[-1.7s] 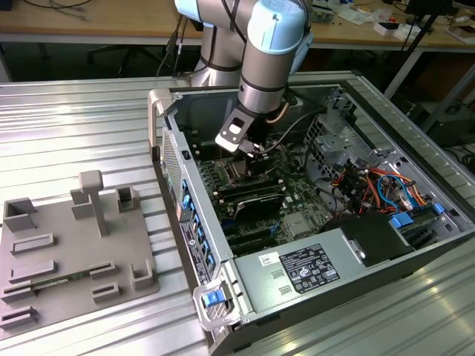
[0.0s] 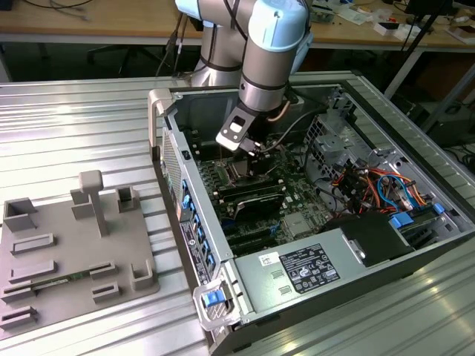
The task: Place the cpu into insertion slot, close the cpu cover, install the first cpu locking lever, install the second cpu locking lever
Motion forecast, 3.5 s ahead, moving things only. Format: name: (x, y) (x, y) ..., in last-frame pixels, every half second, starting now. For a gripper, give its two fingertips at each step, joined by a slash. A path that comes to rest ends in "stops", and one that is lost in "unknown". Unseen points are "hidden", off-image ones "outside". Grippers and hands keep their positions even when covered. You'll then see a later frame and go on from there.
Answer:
gripper: (252, 175)/(241, 156) (254, 171)/(242, 152) (252, 166)/(245, 153) (250, 162)/(247, 158) (249, 160)/(248, 160) (249, 160)/(248, 160) (248, 161)/(248, 160) (247, 164)/(247, 163)

